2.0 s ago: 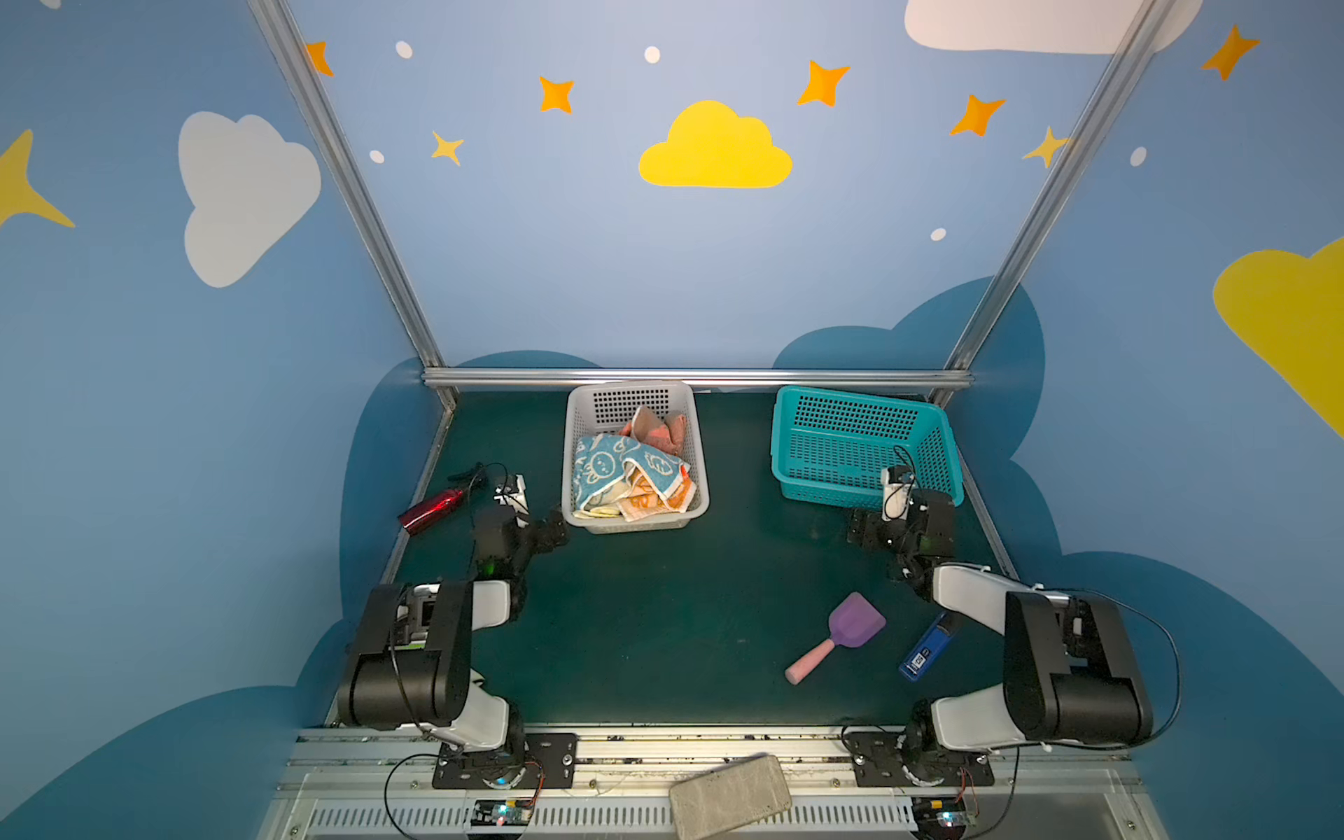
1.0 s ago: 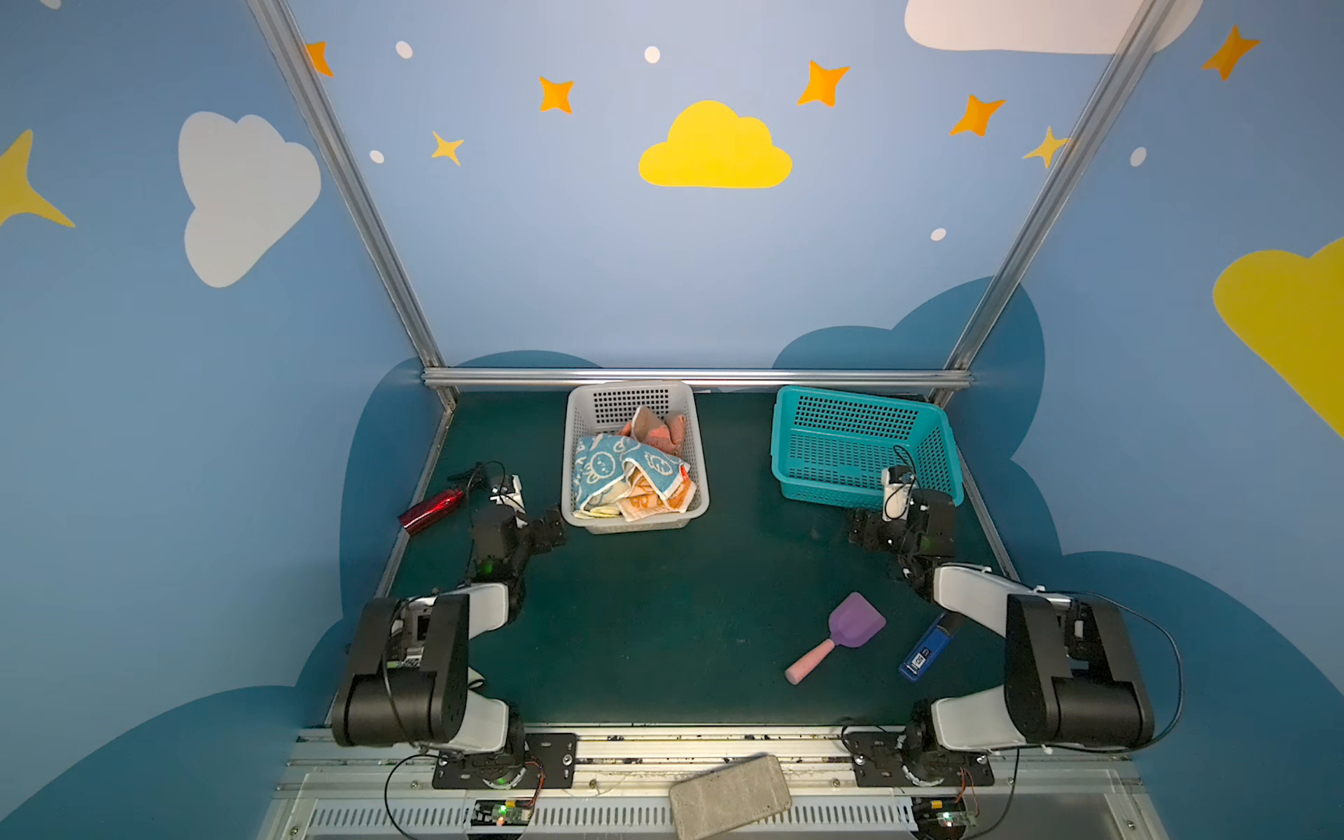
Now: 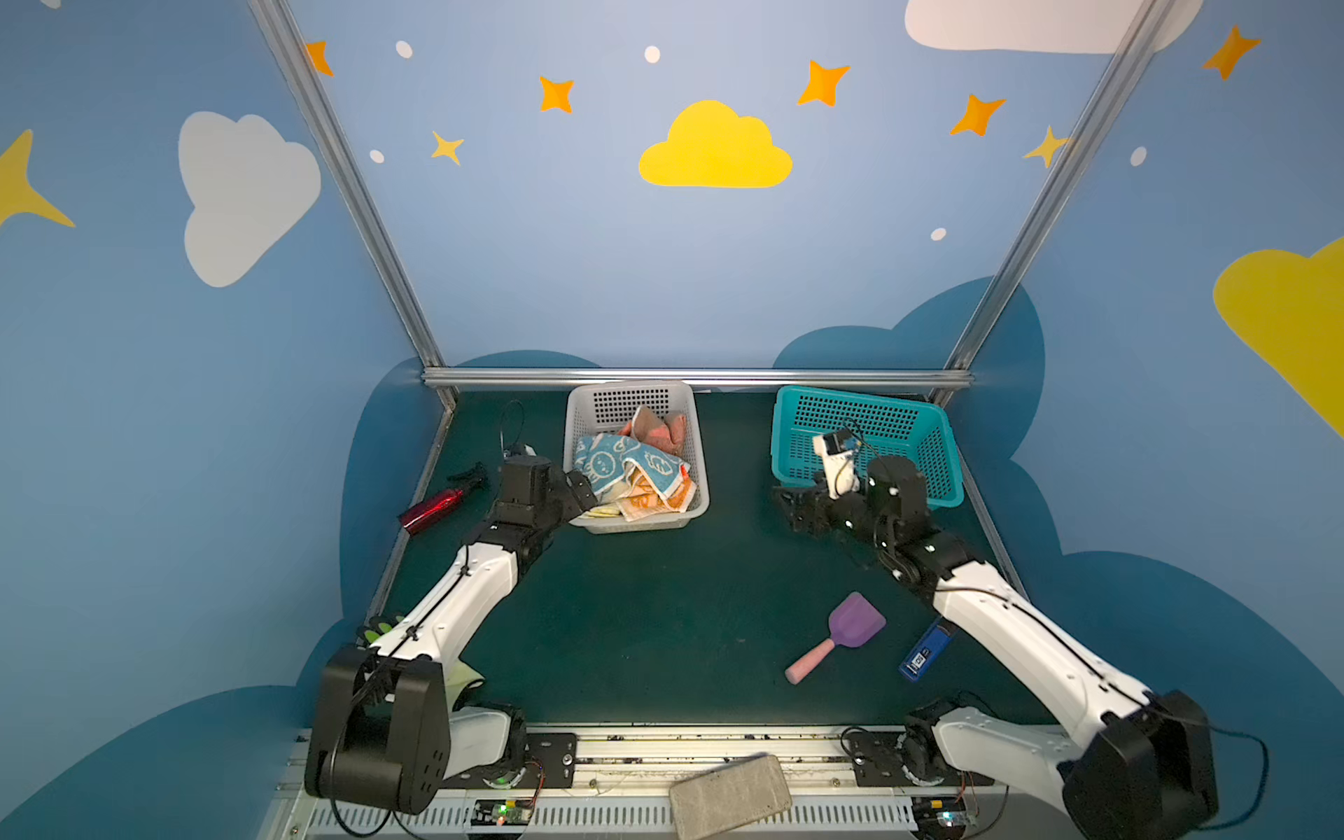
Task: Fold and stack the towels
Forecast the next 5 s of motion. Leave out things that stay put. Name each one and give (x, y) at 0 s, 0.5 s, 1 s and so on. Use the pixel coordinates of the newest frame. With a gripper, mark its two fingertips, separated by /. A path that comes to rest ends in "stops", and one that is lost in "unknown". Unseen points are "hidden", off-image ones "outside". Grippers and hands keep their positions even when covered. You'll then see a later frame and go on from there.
blue rabbit towel: (626, 464) (626, 463) (633, 457) (651, 443) (678, 439) (741, 473) (774, 502) (760, 522) (746, 534) (738, 539) (726, 549)
orange patterned towel: (638, 489) (638, 489) (638, 489) (638, 489) (637, 488) (627, 484) (604, 481) (562, 483) (550, 483) stops
white plastic basket: (634, 456) (634, 456) (634, 456) (634, 456) (632, 455) (622, 451) (598, 450) (553, 453) (540, 454) stops
pink towel: (649, 435) (649, 435) (649, 435) hidden hidden hidden (603, 433) (558, 434) (546, 435) stops
pale yellow towel: (613, 500) (613, 500) (613, 500) (613, 500) (612, 499) (606, 496) (586, 495) (544, 499) (533, 500) stops
left gripper: (596, 502)/(582, 477) (598, 503)/(584, 478) (598, 502)/(585, 477) (597, 496)/(583, 471) (592, 490)/(579, 466) (573, 480)/(563, 468) (545, 475)/(538, 469) (506, 476)/(498, 470) (555, 478)/(545, 451) (623, 518)/(628, 487) (637, 529)/(648, 496)
right gripper: (790, 525)/(773, 491) (700, 488)/(689, 469) (660, 455)/(653, 445) (694, 427)/(688, 418) (736, 410)/(732, 401) (814, 432)/(811, 424) (840, 452)/(838, 443) (787, 468)/(785, 460) (746, 485)/(744, 476) (728, 494)/(724, 486) (686, 520)/(682, 510)

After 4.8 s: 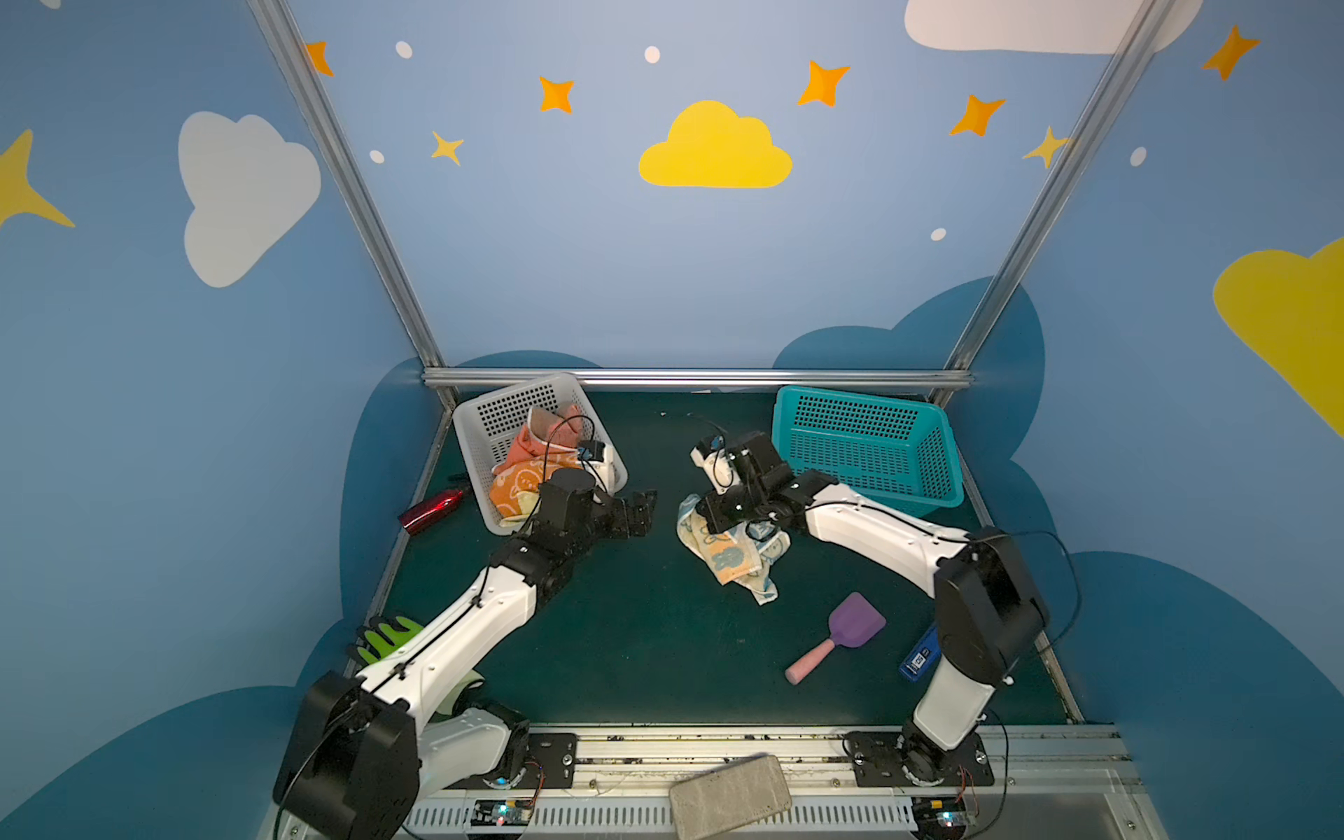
left gripper: (645, 527)/(655, 496) (626, 531)/(636, 498) (664, 582)/(676, 554) (682, 590)/(697, 569) (681, 589)/(697, 568) (683, 583)/(697, 563) (686, 570)/(695, 557) (683, 556)/(690, 548) (680, 545)/(687, 537) stops
right gripper: (701, 510)/(697, 502) (664, 533)/(659, 523) (743, 577)/(729, 554) (756, 563)/(741, 542) (762, 563)/(747, 542) (768, 567)/(753, 544) (764, 572)/(750, 550) (757, 571)/(742, 552) (753, 568)/(738, 551) (746, 566)/(732, 551) (740, 561)/(729, 550)

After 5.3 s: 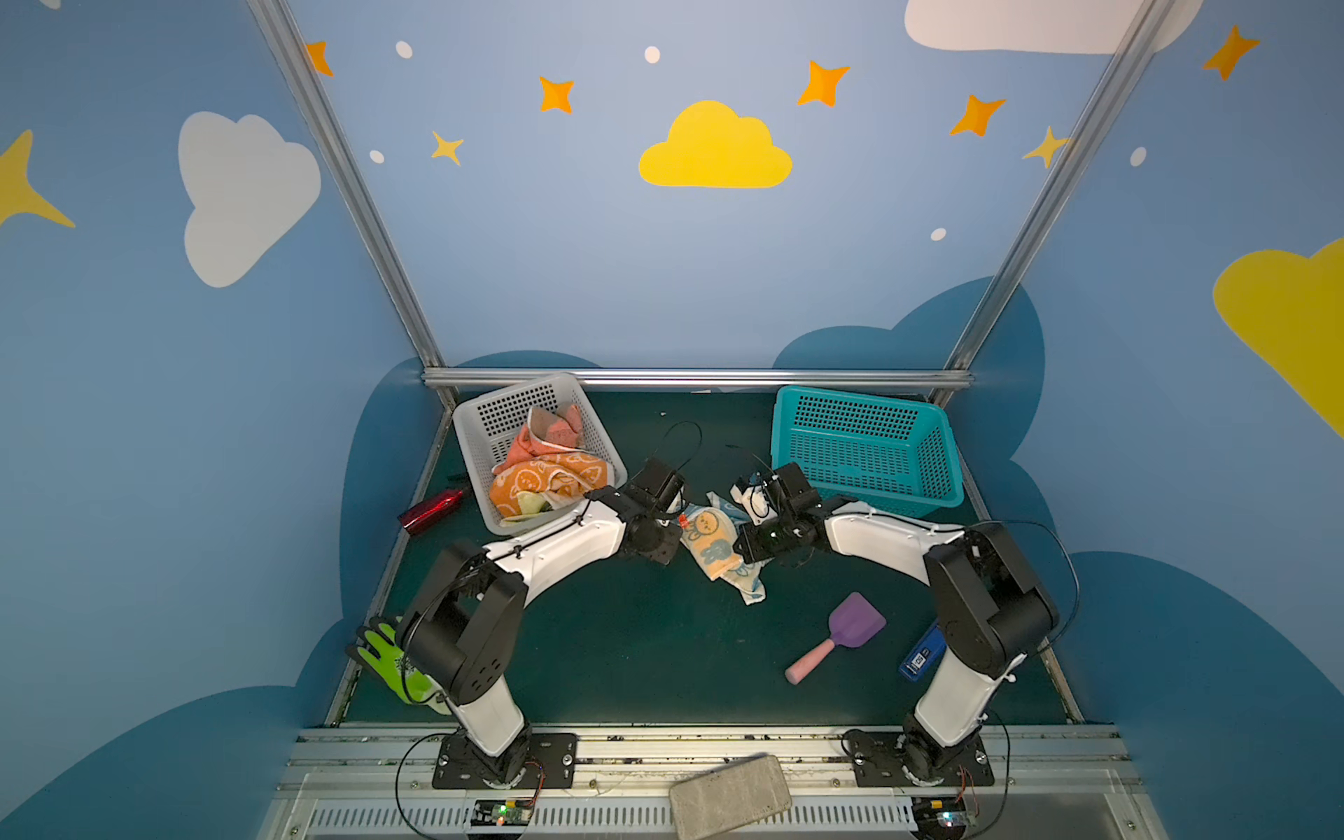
blue rabbit towel: (720, 544) (722, 499) (725, 467) (717, 488) (711, 530) (707, 526) (703, 523) (699, 542) (699, 552) (703, 558) (705, 564)
left gripper: (676, 531)/(682, 523) (668, 452)/(672, 446) (655, 407)/(657, 401) (639, 415)/(641, 411) (650, 421)/(652, 414) (656, 423)/(659, 416) (662, 430)/(666, 424) (662, 470)/(666, 464) (659, 519)/(664, 512) (659, 527)/(664, 521) (664, 556)/(669, 550)
right gripper: (741, 554)/(735, 546) (777, 451)/(773, 443) (812, 400)/(810, 392) (824, 407)/(822, 401) (806, 412)/(804, 406) (781, 416)/(778, 409) (760, 433)/(756, 426) (760, 475)/(756, 468) (758, 546)/(754, 540) (762, 551)/(757, 545) (767, 583)/(763, 576)

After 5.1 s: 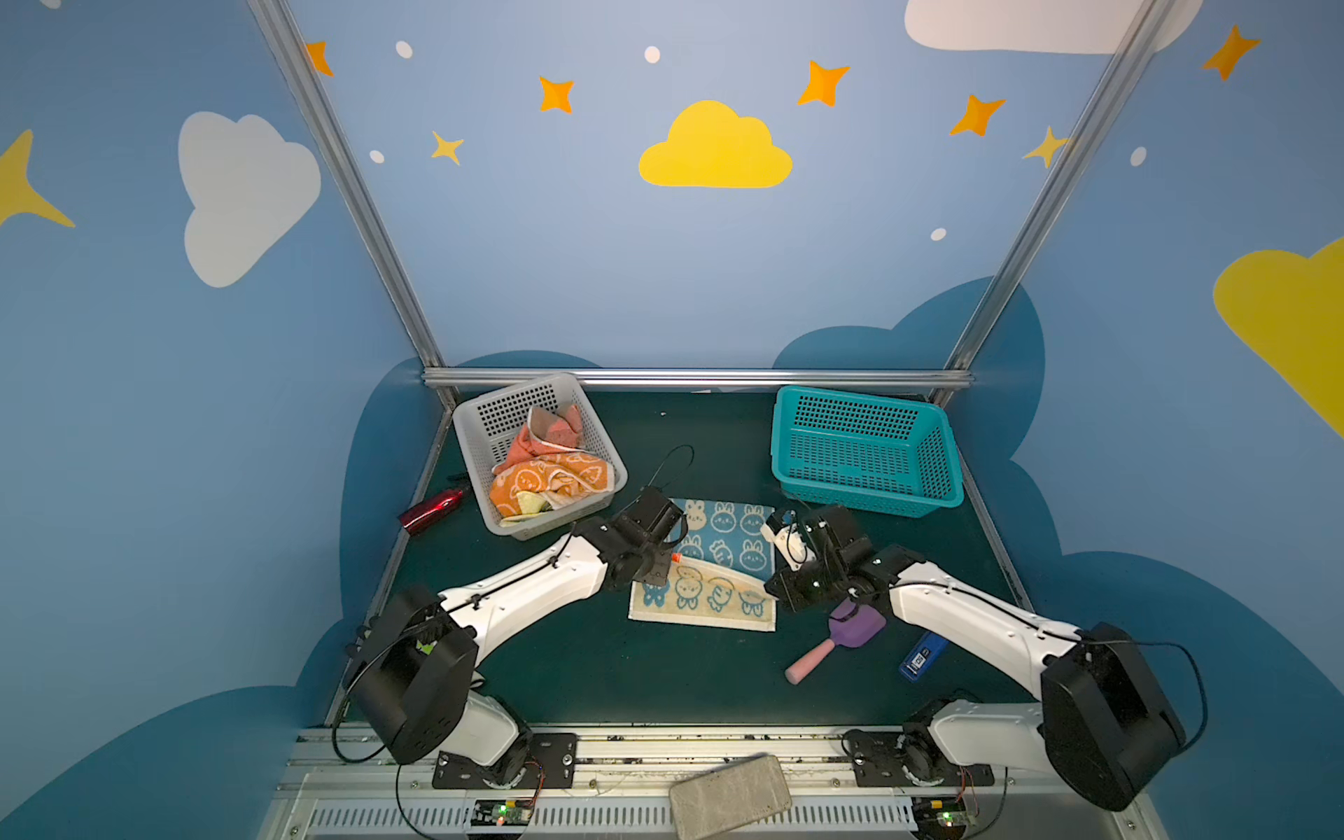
orange patterned towel: (550, 483) (550, 483) (550, 483) (550, 483) (540, 480) (526, 477) stops
teal plastic basket: (865, 449) (865, 449) (865, 449) (865, 449) (877, 448) (893, 445) stops
pale yellow towel: (533, 500) (533, 500) (533, 500) (533, 500) (524, 495) (509, 489) stops
left gripper: (666, 563)/(670, 556) (664, 605)/(670, 598) (652, 600)/(661, 580) (671, 551)/(682, 525) (676, 519)/(688, 497) (663, 510)/(679, 494) (662, 521)/(680, 508) (664, 521)/(682, 510) (662, 513)/(673, 507) stops
right gripper: (769, 590)/(764, 584) (760, 615)/(756, 609) (762, 603)/(751, 583) (737, 533)/(725, 509) (741, 500)/(731, 478) (766, 503)/(756, 483) (762, 519)/(754, 502) (764, 523)/(754, 508) (763, 521)/(755, 513) stops

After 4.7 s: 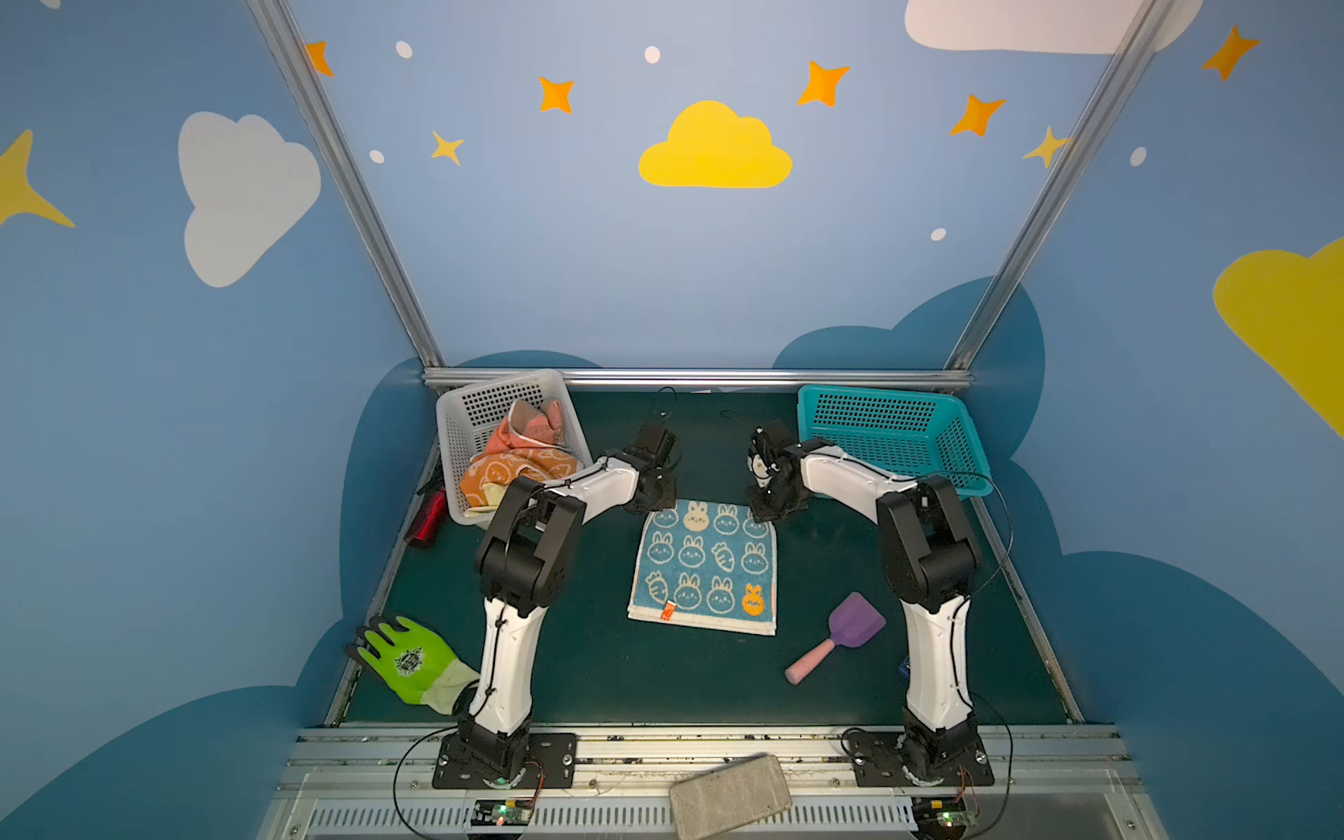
blue rabbit towel: (706, 567) (706, 560) (701, 544) (701, 563) (701, 575) (703, 579) (703, 583) (703, 582) (700, 577) (705, 540) (742, 479)
left gripper: (664, 508)/(672, 504) (656, 506)/(665, 500) (647, 502)/(653, 496) (645, 538)/(651, 529) (647, 580)/(653, 571) (647, 604)/(654, 591) (645, 612)/(657, 587) (655, 608)/(670, 584) (659, 599)/(676, 578) (667, 595)/(675, 568) (662, 591)/(667, 558)
right gripper: (762, 519)/(756, 512) (759, 508)/(752, 501) (760, 498)/(754, 489) (769, 531)/(764, 523) (766, 573)/(762, 565) (766, 598)/(760, 587) (769, 600)/(757, 582) (760, 587)/(748, 574) (744, 576)/(735, 568) (745, 521)/(739, 513) (771, 454)/(764, 446)

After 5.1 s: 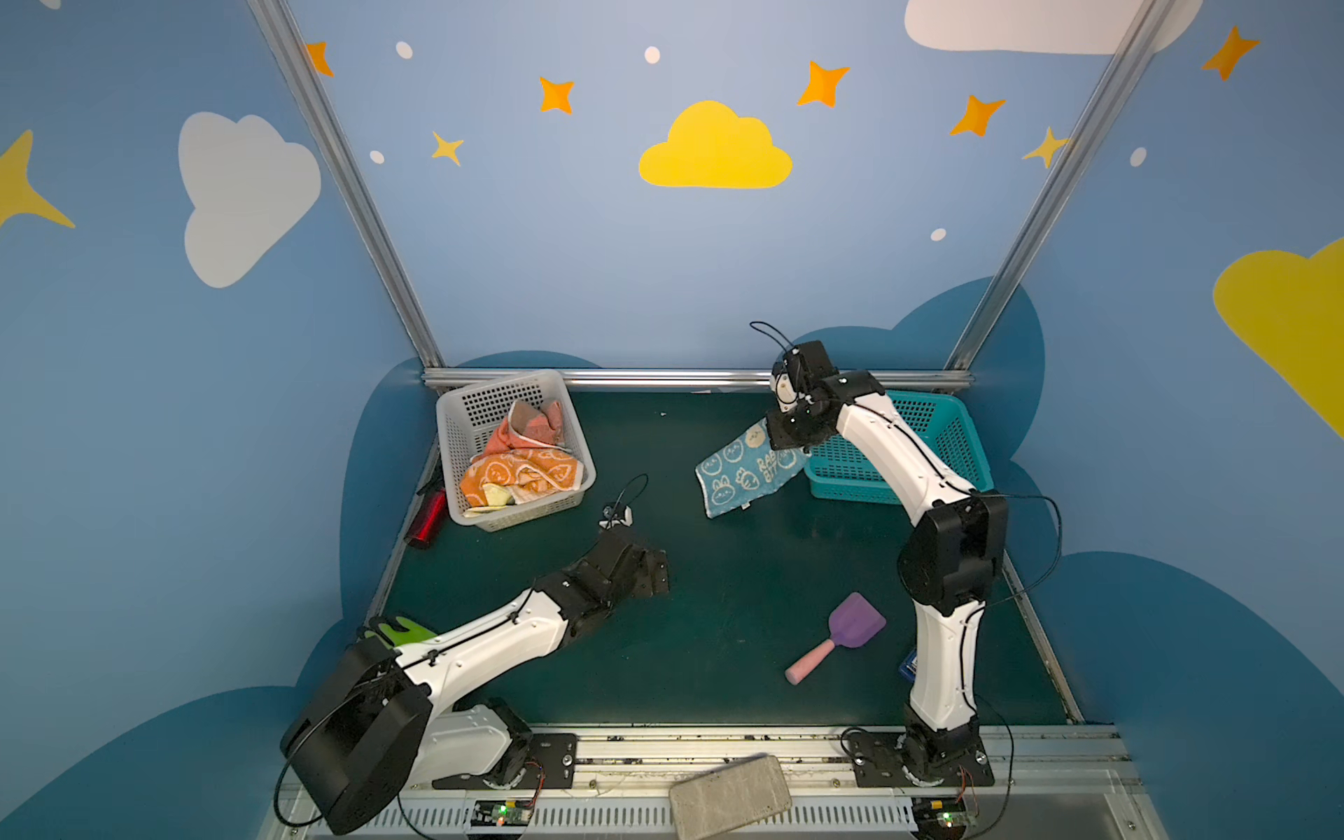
blue rabbit towel: (752, 466) (821, 435) (857, 433) (881, 456) stops
orange patterned towel: (521, 477) (521, 477) (521, 477) (521, 477) (521, 477) (521, 477) (521, 477) (525, 475) (542, 464) (575, 441) (672, 504)
left gripper: (659, 590)/(666, 556) (657, 590)/(662, 556) (653, 596)/(657, 561) (653, 596)/(657, 560) (654, 576)/(657, 540) (645, 531)/(646, 497) (568, 500)/(561, 478) (539, 475)/(531, 464) (562, 443)/(557, 436) (613, 395)/(611, 386) (710, 454)/(708, 445)
right gripper: (777, 441)/(771, 433) (850, 418)/(844, 409) (884, 433)/(878, 424) (904, 451)/(894, 440) (879, 454)/(862, 436) (814, 454)/(799, 428) (764, 508)/(746, 484) (737, 541)/(718, 517) (733, 545)/(714, 521) (733, 538)/(714, 512) (754, 554)/(735, 525)

